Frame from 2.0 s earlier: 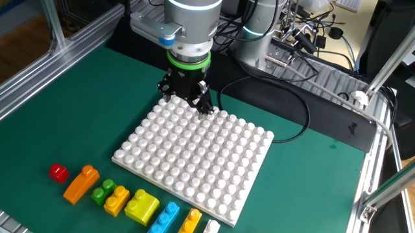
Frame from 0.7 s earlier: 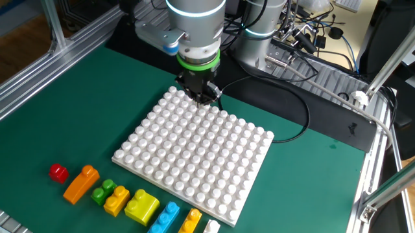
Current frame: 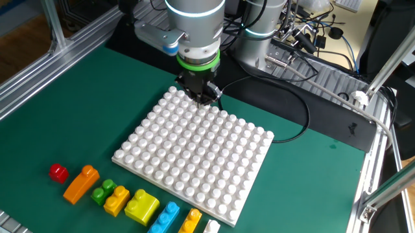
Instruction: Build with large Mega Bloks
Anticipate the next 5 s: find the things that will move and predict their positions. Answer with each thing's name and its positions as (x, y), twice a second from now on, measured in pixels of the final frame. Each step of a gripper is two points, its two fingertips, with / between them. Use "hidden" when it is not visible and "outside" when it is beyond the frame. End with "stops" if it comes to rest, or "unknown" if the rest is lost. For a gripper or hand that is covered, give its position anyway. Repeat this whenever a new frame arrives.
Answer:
gripper: (201, 107)/(201, 107) (194, 111)/(194, 111) (164, 123)/(164, 123) (127, 134)/(127, 134) (109, 134)/(109, 134) (104, 135)/(104, 135) (107, 134)/(107, 134) (108, 139)/(108, 139) (108, 146)/(108, 146) stops

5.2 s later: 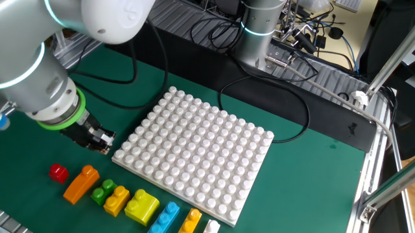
gripper: (106, 150)/(106, 150) (109, 148)/(109, 148) (100, 155)/(97, 152) (85, 160)/(73, 153) (65, 160)/(51, 154) (52, 160)/(39, 155) (57, 162)/(44, 157) (56, 167)/(42, 162) (44, 172)/(30, 166) (58, 168)/(45, 164) (58, 168)/(45, 164)

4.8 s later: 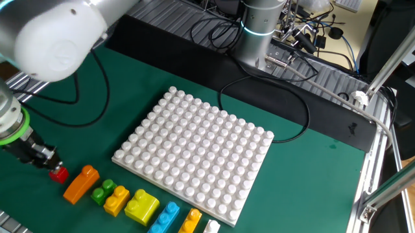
gripper: (57, 169)/(43, 165) (60, 167)/(47, 163) (58, 170)/(45, 165) (62, 168)/(49, 164) (62, 171)/(48, 167) (64, 170)/(51, 166) (63, 172)/(50, 168) (65, 171)/(52, 167) (65, 173)/(48, 168) (64, 172)/(51, 167) (68, 171)/(48, 165)

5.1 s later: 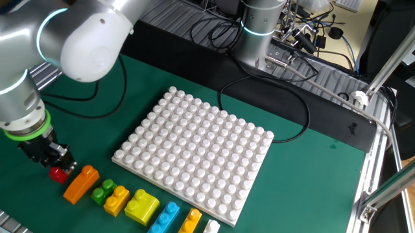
red block: (59, 173) (59, 173) (59, 173) (59, 174) (59, 174) (60, 174) (60, 170) (53, 164) (57, 159) (81, 155) (102, 152)
gripper: (68, 171)/(49, 165) (66, 173)/(47, 168) (69, 172)/(49, 165) (66, 175)/(46, 169) (70, 174)/(51, 168) (67, 176)/(50, 171) (64, 172)/(55, 170) (56, 165)/(47, 163) (60, 160)/(51, 157) (84, 156)/(75, 152) (104, 154)/(95, 149)

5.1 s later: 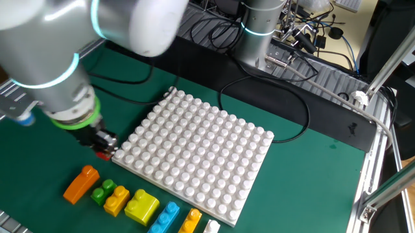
red block: (106, 151) (110, 152) (115, 152) (120, 152) (120, 152) (121, 153) (124, 149) (129, 142) (132, 138) stops
gripper: (107, 153)/(98, 149) (120, 153)/(111, 148) (122, 156)/(113, 152) (123, 155)/(114, 151) (123, 155)/(115, 151) (123, 157)/(114, 152) (130, 141)/(122, 137) (130, 142)/(122, 138) (134, 142)/(125, 138) (135, 140)/(127, 137) (137, 138)/(129, 135)

